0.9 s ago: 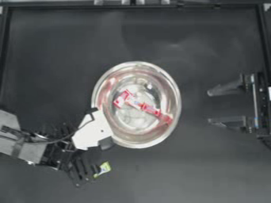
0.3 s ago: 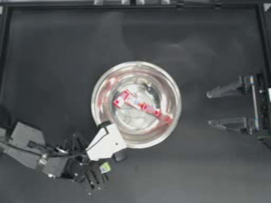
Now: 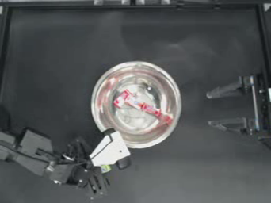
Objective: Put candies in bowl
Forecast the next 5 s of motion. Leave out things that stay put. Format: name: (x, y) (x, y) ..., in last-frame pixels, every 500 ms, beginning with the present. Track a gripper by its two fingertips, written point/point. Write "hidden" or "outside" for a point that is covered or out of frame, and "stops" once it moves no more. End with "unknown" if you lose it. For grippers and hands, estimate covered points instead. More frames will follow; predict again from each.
green wrapped candy: (102, 170) (102, 170) (102, 170) (102, 169) (104, 170) (112, 160) (124, 119) stops
left gripper: (98, 157)/(108, 183) (99, 160)/(107, 180) (100, 164)/(105, 175) (100, 166)/(104, 173) (102, 167)/(105, 174) (110, 156)/(113, 164) (122, 111)/(124, 121) (126, 99)/(131, 113) (129, 87)/(138, 105) (118, 86)/(125, 109) (107, 85)/(112, 114)

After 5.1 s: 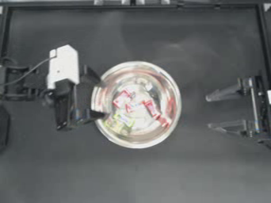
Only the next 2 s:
left gripper: (105, 84)/(108, 115) (91, 84)/(93, 113) (75, 82)/(77, 111) (62, 83)/(63, 112) (56, 83)/(57, 112)
right gripper: (206, 98)/(207, 125) (206, 95)/(208, 123) (209, 89)/(209, 117) (215, 84)/(215, 112) (219, 82)/(219, 111)

